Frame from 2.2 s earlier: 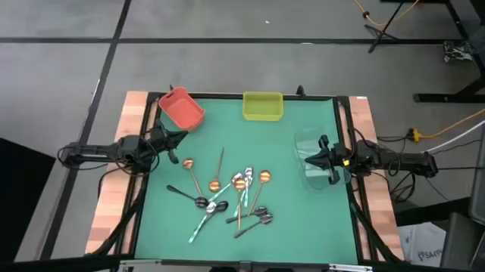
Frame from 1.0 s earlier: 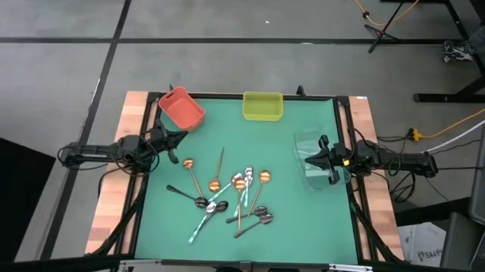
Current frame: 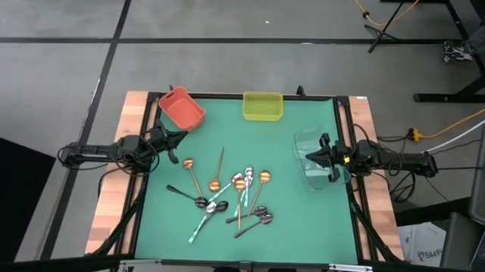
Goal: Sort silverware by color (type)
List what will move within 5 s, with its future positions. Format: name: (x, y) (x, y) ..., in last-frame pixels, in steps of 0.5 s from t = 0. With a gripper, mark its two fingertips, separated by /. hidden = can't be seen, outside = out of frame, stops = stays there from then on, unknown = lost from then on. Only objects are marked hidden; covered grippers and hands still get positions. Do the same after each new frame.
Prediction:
robot's right gripper: (306, 156)/(306, 155) (309, 154)/(307, 146) (318, 150)/(315, 140) (309, 150)/(306, 139) (283, 154)/(282, 142) (265, 164)/(263, 153) (259, 175)/(256, 166) (259, 188)/(255, 180) (261, 190)/(257, 183) stops

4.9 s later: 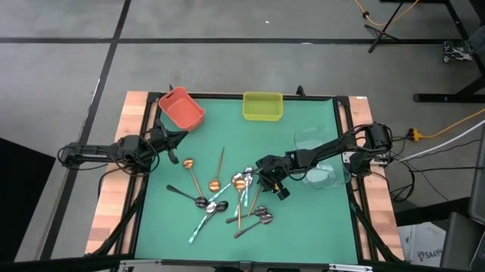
copper spoon: (259, 190) (259, 191) (258, 192) (256, 191) (254, 191) (250, 180) (246, 154) (241, 128) (254, 97) (259, 95) (262, 101)
robot's right gripper: (263, 193)/(258, 185) (263, 191)/(260, 187) (262, 190)/(260, 188) (261, 190)/(261, 190) (260, 189)/(260, 189) (254, 187)/(254, 187) (241, 169)/(241, 169) (242, 126)/(242, 126) (259, 95)/(259, 95) (263, 98)/(263, 98) (266, 103)/(266, 103)

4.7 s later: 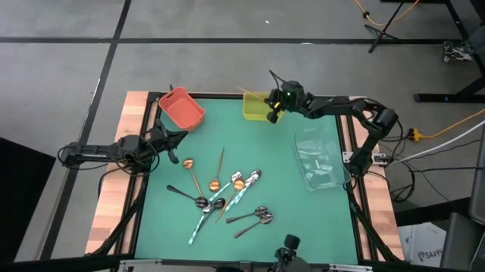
copper spoon: (261, 98) (262, 103) (262, 104) (261, 104) (262, 105) (264, 107) (265, 108) (265, 110) stops
robot's right gripper: (265, 101)/(265, 101) (266, 104)/(266, 104) (265, 107)/(265, 107) (265, 107)/(265, 107) (265, 107)/(266, 106) (265, 109)/(267, 106) (265, 108)/(267, 105) (265, 107)/(267, 104) (266, 100)/(268, 96) (262, 100)/(264, 97) (254, 118)/(254, 114)

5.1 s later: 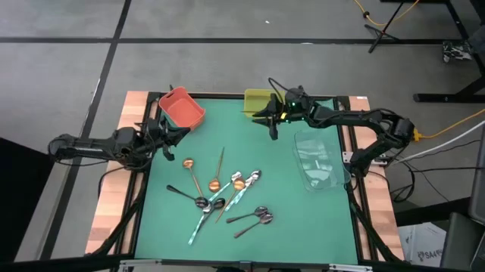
copper spoon: (217, 173) (217, 173) (217, 173) (217, 173) (217, 173) (217, 173) (217, 173) (218, 173) (219, 172) (220, 172) (228, 164)
robot's left gripper: (191, 129)/(191, 129) (202, 134)/(202, 134) (215, 129)/(216, 136) (227, 123)/(228, 130) (236, 138)/(234, 146) (233, 157)/(230, 163) (223, 168)/(218, 173) (220, 172)/(215, 176) stops

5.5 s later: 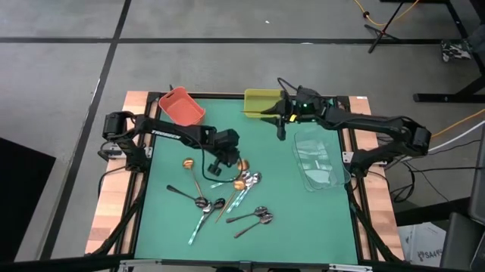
copper spoon: (236, 156) (247, 130) (258, 107) (266, 99) (266, 102) (265, 105) (265, 107) (264, 109) stops
robot's left gripper: (235, 159)/(235, 160) (253, 136)/(253, 137) (260, 105)/(260, 106) (269, 99)/(269, 99) (267, 103)/(267, 103) (266, 101)/(266, 102) (266, 101)/(266, 102) (266, 99)/(267, 102) (266, 98)/(267, 102) (270, 105)/(270, 109) (271, 111)/(271, 115)
robot's right gripper: (261, 118)/(261, 113) (270, 111)/(271, 106) stops

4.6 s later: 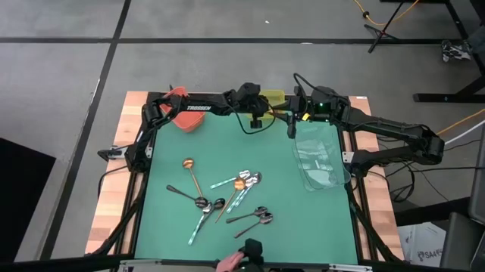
robot's left gripper: (269, 105)/(269, 109) (272, 113)/(272, 117) (267, 128)/(266, 132) (246, 146)/(246, 151) (230, 165)/(230, 170) (210, 180)/(209, 185) (193, 193)/(192, 197) (190, 197)/(189, 201) (191, 195)/(190, 199) stops

